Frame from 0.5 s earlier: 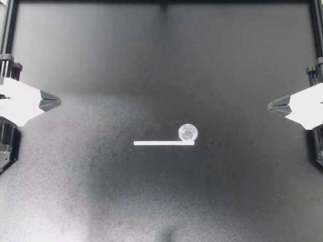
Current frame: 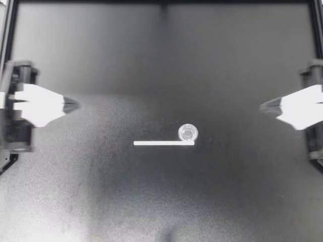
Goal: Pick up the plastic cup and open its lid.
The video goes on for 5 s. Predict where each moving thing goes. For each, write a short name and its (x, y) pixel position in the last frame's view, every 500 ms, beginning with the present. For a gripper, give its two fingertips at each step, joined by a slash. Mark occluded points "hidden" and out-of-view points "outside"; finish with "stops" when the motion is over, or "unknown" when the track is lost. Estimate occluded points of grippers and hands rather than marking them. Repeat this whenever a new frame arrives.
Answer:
clear plastic cup with lid: (188, 133) (188, 133) (188, 133) (188, 133) (187, 132) (186, 134) (183, 135) (176, 129) (169, 121) (161, 113) (160, 112)
robot's left gripper: (83, 108)/(83, 108) (129, 118)/(129, 119) (161, 115)/(162, 144) (176, 121)/(177, 148) (184, 123)/(185, 150) (187, 123)/(189, 150) (188, 124)/(189, 150) (187, 130)/(188, 144) (171, 117)/(171, 132) (162, 108)/(162, 124) (162, 108)/(162, 124)
robot's right gripper: (266, 109)/(266, 109) (217, 122)/(217, 122) (198, 131)/(198, 131) (193, 130)/(193, 130) (195, 132)/(195, 132) (197, 130)/(197, 130) (192, 130)/(192, 130) (193, 128)/(193, 128) (202, 113)/(202, 108) (189, 129)/(187, 108) (177, 120)/(179, 103)

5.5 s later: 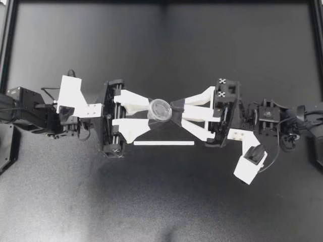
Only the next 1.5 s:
clear plastic cup with lid: (159, 111) (159, 115) (149, 115) (143, 114)
robot's left gripper: (162, 108)/(162, 124) (161, 112)/(160, 128) (152, 112)/(151, 129) (145, 110)/(145, 127)
robot's right gripper: (172, 117)/(175, 99) (188, 106)/(197, 83) (185, 123)/(188, 96) (191, 123)/(194, 96)

